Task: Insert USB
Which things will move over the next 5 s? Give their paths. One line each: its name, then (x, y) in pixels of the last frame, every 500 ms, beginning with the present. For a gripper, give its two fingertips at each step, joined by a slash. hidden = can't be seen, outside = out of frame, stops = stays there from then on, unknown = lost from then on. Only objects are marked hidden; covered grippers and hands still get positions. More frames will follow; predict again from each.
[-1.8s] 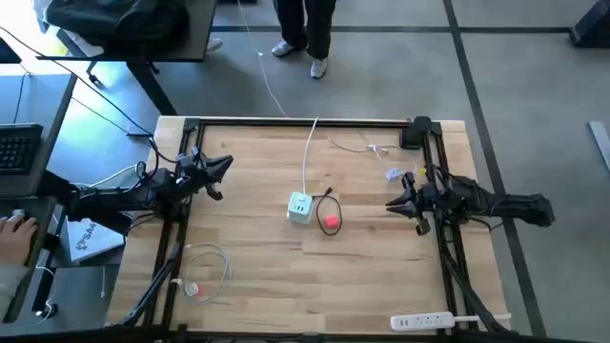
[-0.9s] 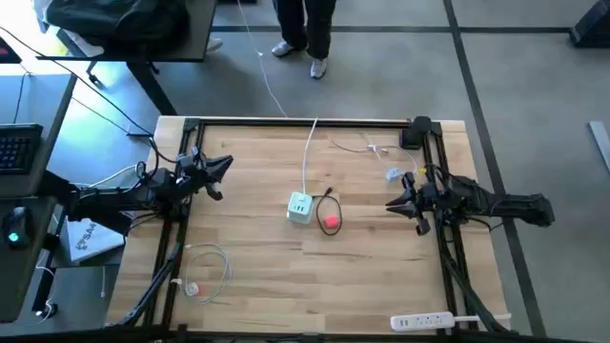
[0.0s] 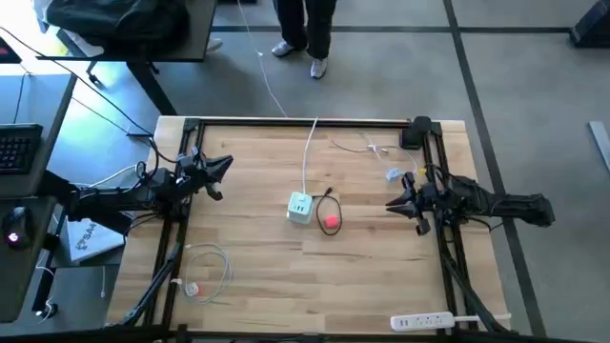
left gripper: (234, 159)/(232, 156) (234, 159)/(232, 156) (234, 159)/(232, 156) (241, 173)/(240, 170) (248, 183)/(247, 180) (254, 186)/(253, 183) (260, 183)/(259, 180) (266, 176)/(265, 173) (279, 168)/(279, 165) (285, 161)/(285, 158) (284, 154)/(283, 152)
right gripper: (386, 210)/(385, 205) (386, 210)/(385, 205) (386, 210)/(385, 205) (394, 202)/(393, 197) (409, 180)/(410, 174) (391, 179)/(392, 174) (362, 187)/(363, 181) (343, 186)/(346, 177) (334, 191)/(334, 180) (329, 195)/(327, 184) (331, 197)/(329, 189)

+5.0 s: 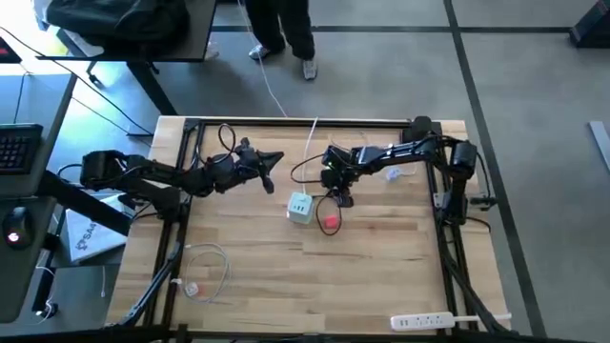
red charger block: (331, 222) (330, 221) (319, 200) (317, 195) stops
black USB cable: (328, 212) (328, 210) (322, 197) (308, 207) (304, 206) (303, 199) (302, 199) (302, 200) (296, 197) (288, 191) (269, 173)
left gripper: (284, 154)/(283, 152) (281, 158)/(281, 156) (284, 172)/(284, 169) (296, 181)/(296, 179) (304, 186)/(304, 178) (310, 189)/(310, 175) (311, 186)/(311, 175) (311, 181)/(311, 176) (306, 173)/(305, 169) (297, 162)/(296, 157) (277, 151)/(276, 148)
right gripper: (331, 197)/(329, 189) (332, 192)/(331, 188) (336, 185)/(335, 182) (327, 191)/(326, 188) (320, 189)/(319, 187) (313, 186)/(312, 183) (312, 184)/(311, 180) (312, 183)/(311, 177) (315, 183)/(315, 173) (319, 186)/(319, 167) (316, 199)/(318, 181)

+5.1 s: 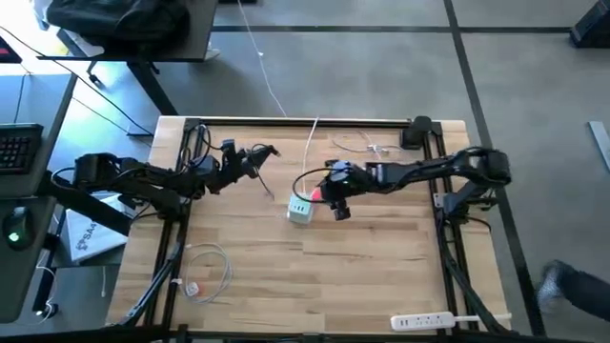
red charger block: (317, 194) (315, 196) (315, 196) (314, 195) (314, 194) (314, 194) (314, 171) (294, 184) (290, 186) (283, 196) (280, 200)
black USB cable: (265, 170) (257, 161) (258, 161) (259, 162) (259, 162) (260, 165) (248, 177) (233, 179) (234, 190) (234, 209) (238, 211)
left gripper: (274, 150)/(272, 147) (267, 142)/(265, 139) (267, 142)/(265, 139) (268, 143)/(266, 140) (269, 144)/(267, 141) (271, 148)/(269, 145) (261, 150)/(259, 147) (243, 156)/(242, 152) (240, 175)/(240, 171) (232, 207)/(233, 204) (240, 210)/(241, 207)
right gripper: (315, 201)/(317, 184) (317, 200)/(311, 189) (316, 200)/(311, 189) (315, 199)/(311, 189) (314, 199)/(312, 189) (314, 199)/(313, 190) (314, 176)/(314, 165) (296, 189)/(296, 176) (293, 191)/(292, 178) (285, 203)/(284, 190) (282, 207)/(281, 193)

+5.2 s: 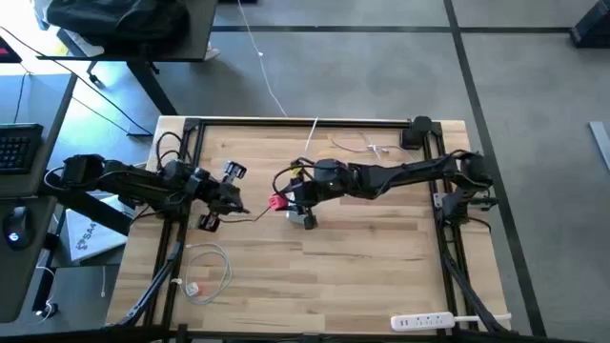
red charger block: (278, 202) (276, 201) (280, 183) (284, 178) (284, 181) (288, 183) (290, 182) (288, 180) (285, 181) stops
black USB cable: (239, 212) (244, 212) (251, 197) (240, 202) (232, 215) (254, 200) (261, 194) (260, 192) stops
left gripper: (243, 212)/(244, 209) (254, 211)/(255, 208) (264, 187)/(264, 184) (240, 190)/(240, 187) (223, 214)/(223, 211) (267, 189)/(267, 187) (279, 183)/(279, 180) (277, 180)/(277, 177) (273, 177)/(273, 174) stops
right gripper: (281, 209)/(279, 194) (280, 208)/(277, 194) (282, 191)/(282, 175) (285, 187)/(286, 171) (285, 189)/(286, 173) (288, 191)/(289, 175) (290, 190)/(291, 175) (289, 188)/(290, 172) stops

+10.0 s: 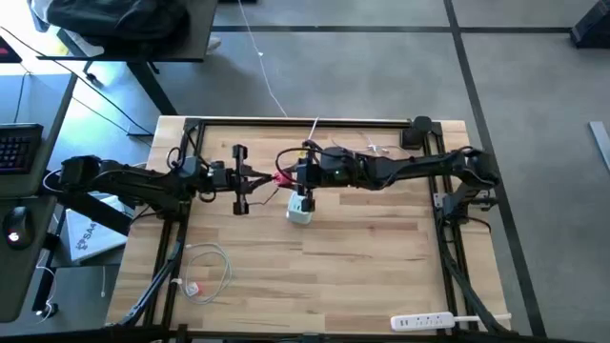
red charger block: (283, 177) (282, 176) (283, 177) (284, 176) (284, 176) (284, 176) (285, 175) (286, 173) (287, 168) (291, 171) (299, 176)
black USB cable: (257, 191) (257, 191) (257, 191) (259, 189) (259, 189) (259, 189) (261, 188) (263, 187) (261, 184) (262, 195) (266, 201)
left gripper: (273, 178)/(273, 175) (272, 178)/(272, 175) (273, 178)/(273, 175) (274, 177)/(274, 174) (274, 177)/(274, 174) (274, 177)/(274, 174) (276, 176)/(276, 173) (277, 174)/(277, 171) (278, 183)/(277, 172) (273, 185)/(272, 172) (275, 175)/(273, 162)
right gripper: (285, 185)/(286, 170) (285, 184)/(286, 169) (285, 185)/(286, 170) (286, 184)/(287, 168) (286, 183)/(287, 168) (286, 184)/(287, 169) (287, 183)/(288, 167) (288, 181)/(289, 166) (287, 176)/(289, 159) (291, 180)/(293, 164) (299, 184)/(300, 168)

